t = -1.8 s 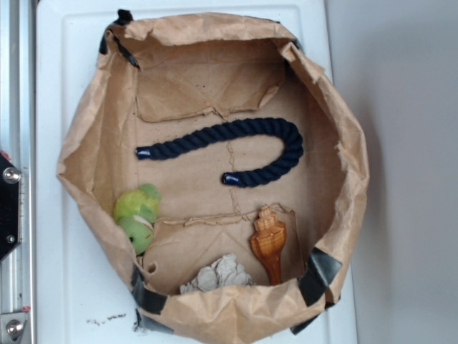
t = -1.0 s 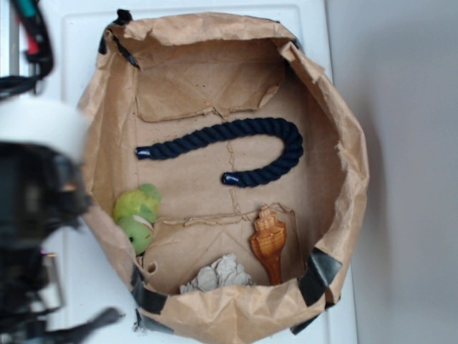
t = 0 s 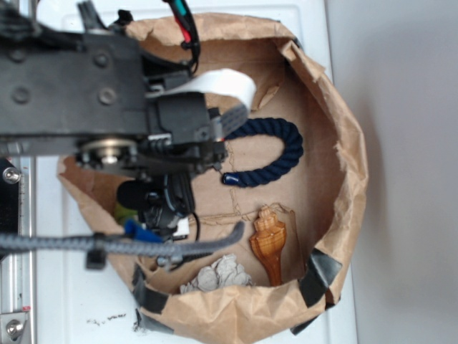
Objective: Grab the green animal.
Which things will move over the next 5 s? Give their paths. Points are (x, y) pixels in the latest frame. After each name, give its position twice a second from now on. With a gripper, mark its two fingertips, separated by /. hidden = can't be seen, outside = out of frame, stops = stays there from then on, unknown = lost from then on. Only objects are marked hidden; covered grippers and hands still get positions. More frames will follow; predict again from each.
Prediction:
green plush animal: (137, 217) (137, 217) (137, 217) (137, 217) (137, 217) (133, 218) (127, 218) (123, 218) (120, 216) (117, 216) (114, 216)
black robot gripper: (168, 176)/(168, 118) (167, 176)/(167, 118) (157, 184)/(157, 128) (164, 196)/(164, 142) (175, 206)/(180, 151) (168, 209)/(179, 156) (150, 208)/(168, 157) (143, 206)/(155, 154) (142, 202)/(142, 149) (134, 213)/(130, 160) (126, 215)/(120, 162)

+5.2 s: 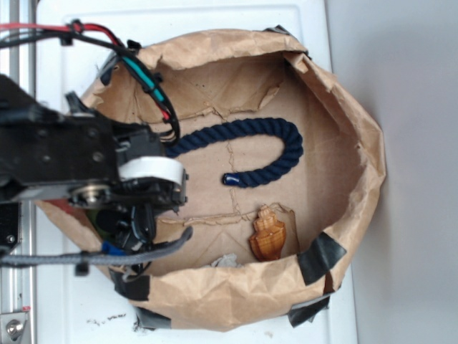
green plush animal: (112, 216) (134, 214) (141, 213) (137, 211) (134, 209) (128, 210) (127, 211) (130, 211) (130, 211) (128, 209) (126, 208)
black robot gripper: (123, 215)/(116, 162) (119, 206)/(127, 152) (129, 204)/(139, 150) (143, 207)/(145, 153) (151, 211)/(146, 158) (145, 215)/(140, 163) (136, 214)/(135, 162) (134, 209)/(134, 156) (140, 210)/(138, 158) (146, 214)/(137, 165) (144, 212)/(136, 172)

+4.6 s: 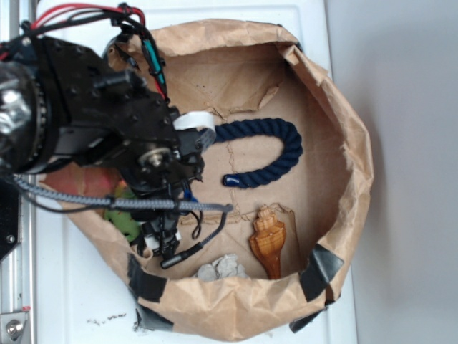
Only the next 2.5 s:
black robot gripper: (147, 215)/(137, 166) (144, 211)/(136, 173) (141, 207)/(134, 180) (141, 206)/(134, 183) (145, 208)/(139, 185) (148, 206)/(141, 181)

